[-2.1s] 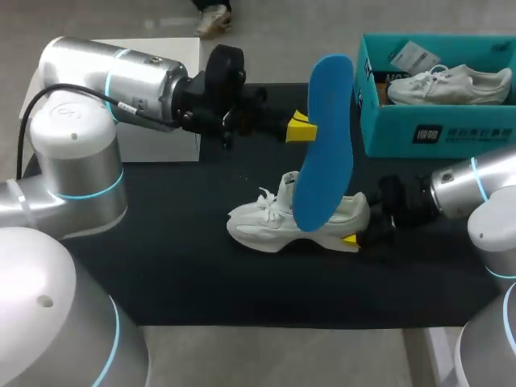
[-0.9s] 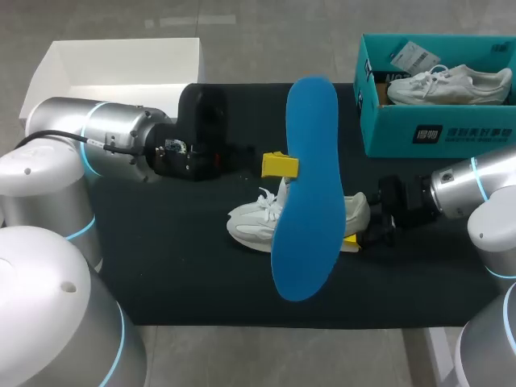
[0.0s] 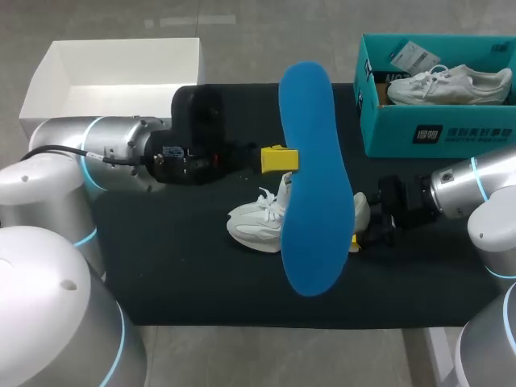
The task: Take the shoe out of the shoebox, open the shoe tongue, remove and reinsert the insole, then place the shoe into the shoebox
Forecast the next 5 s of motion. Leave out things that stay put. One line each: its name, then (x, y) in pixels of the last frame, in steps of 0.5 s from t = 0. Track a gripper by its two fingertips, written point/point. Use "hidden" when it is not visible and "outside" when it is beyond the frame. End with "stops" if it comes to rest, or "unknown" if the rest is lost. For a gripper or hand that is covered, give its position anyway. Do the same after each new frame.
right gripper: (342, 239)/(342, 211) (342, 239)/(342, 211) (341, 244)/(341, 206) (342, 244)/(340, 202) (342, 236)/(336, 201) (342, 229)/(332, 201) (344, 223)/(331, 199) (346, 221)/(333, 197) (347, 219)/(334, 196) stops

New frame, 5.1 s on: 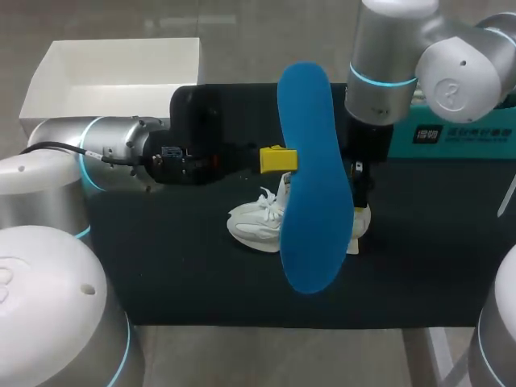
white sneaker: (298, 219) (298, 219) (298, 219) (298, 219) (298, 219) (298, 213) (299, 200) (300, 187) (310, 189) (306, 189) (304, 194)
right gripper: (351, 217)/(338, 195) (351, 215)/(338, 194) (329, 212)/(320, 190) (315, 214)/(309, 192) (314, 214)/(310, 200) (313, 207)/(311, 200) (315, 199)/(312, 193) (316, 191)/(313, 185) (322, 195)/(318, 189) (320, 194)/(317, 189) (322, 199)/(317, 192)

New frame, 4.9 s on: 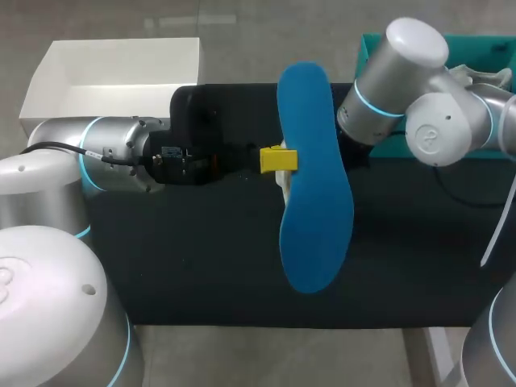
blue and black insole: (314, 183) (314, 183) (314, 183) (314, 183) (314, 183) (314, 183) (314, 183) (314, 183) (309, 169) (305, 139) (308, 125)
left gripper: (297, 160)/(295, 157) (297, 160)/(295, 157) (297, 160)/(295, 157) (297, 160)/(295, 157) (297, 160)/(295, 157) (297, 160)/(295, 157) (297, 160)/(295, 157) (297, 160)/(295, 157) (293, 154)/(291, 149) (290, 138)/(288, 130) (293, 130)/(292, 123)
right gripper: (321, 199)/(318, 193) (325, 198)/(315, 187) (333, 201)/(307, 177) (342, 174)/(318, 147) (369, 159)/(344, 131) (384, 146)/(379, 108) (400, 115)/(401, 70) (409, 97)/(413, 48) stops

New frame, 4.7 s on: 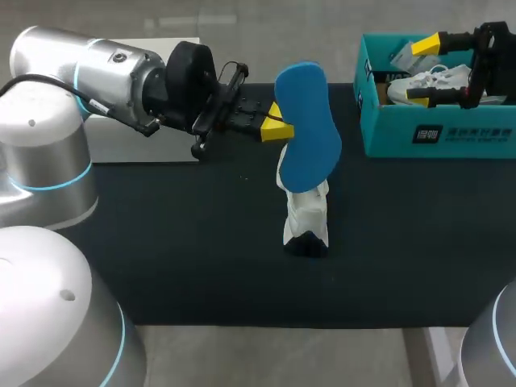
blue and black insole: (308, 128) (308, 123) (310, 113) (309, 122) (331, 114) (355, 107) (369, 106) (370, 112) (369, 121) (361, 127) (349, 130)
left gripper: (293, 131)/(291, 123) (293, 130)/(293, 123) (291, 119)/(294, 112) (292, 134)/(295, 127) (320, 129)/(322, 122) (345, 121)/(348, 115) (359, 119)/(363, 113) (342, 120)/(364, 103) (317, 121)/(362, 90) (309, 114)/(362, 89) (318, 93)/(376, 75)
right gripper: (407, 98)/(411, 50) (407, 98)/(411, 50) (407, 98)/(411, 50) (401, 101)/(404, 53) (392, 105)/(394, 58) (381, 104)/(378, 69) (377, 93)/(376, 80) (375, 95)/(373, 87) (372, 100)/(370, 94) (365, 106)/(363, 100) (355, 110)/(353, 104)

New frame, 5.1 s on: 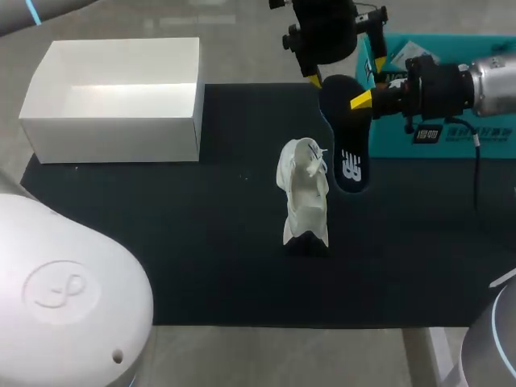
blue and black insole: (347, 131) (344, 127) (347, 131) (349, 134) (356, 131) (372, 127) (377, 120) (382, 113) (378, 111) (368, 113) (368, 115)
left gripper: (321, 88)/(379, 72) (327, 81)/(387, 73) (329, 84)/(388, 76) (319, 98)/(379, 92) (328, 94)/(387, 81) (310, 97)/(365, 72) (316, 105)/(355, 70) (321, 114)/(346, 69) (332, 113)/(347, 72) (347, 104)/(356, 77) (352, 106)/(360, 90)
right gripper: (352, 111)/(351, 105) (351, 109)/(349, 102) (352, 112)/(351, 106) (354, 114)/(352, 108) (360, 111)/(359, 105) (376, 107)/(374, 101) (380, 100)/(379, 93) (385, 92)/(384, 85) (380, 90)/(379, 83) (369, 91)/(368, 85) (369, 94)/(368, 87)

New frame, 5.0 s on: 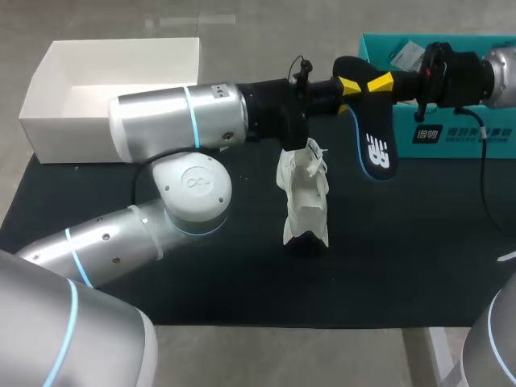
blue and black insole: (368, 115) (368, 121) (349, 124) (338, 124) (332, 122) (331, 122) (330, 123) (322, 126) (318, 127) (316, 130) (314, 133)
left gripper: (352, 106)/(360, 90) (352, 110)/(360, 99) (335, 112)/(343, 103) (324, 112)/(332, 102) (319, 111)/(327, 100) (318, 111)/(326, 101) (317, 111)/(324, 101) (310, 114)/(318, 104) (307, 114)/(315, 105) (304, 118)/(312, 109) (302, 121)/(310, 111)
right gripper: (369, 94)/(368, 87) (377, 110)/(376, 82) (402, 121)/(404, 78) (413, 124)/(416, 78) (413, 126)/(417, 80) (413, 125)/(417, 79) (412, 123)/(416, 77) (414, 124)/(418, 79) (423, 127)/(427, 81) (432, 132)/(432, 88) (457, 135)/(450, 97)

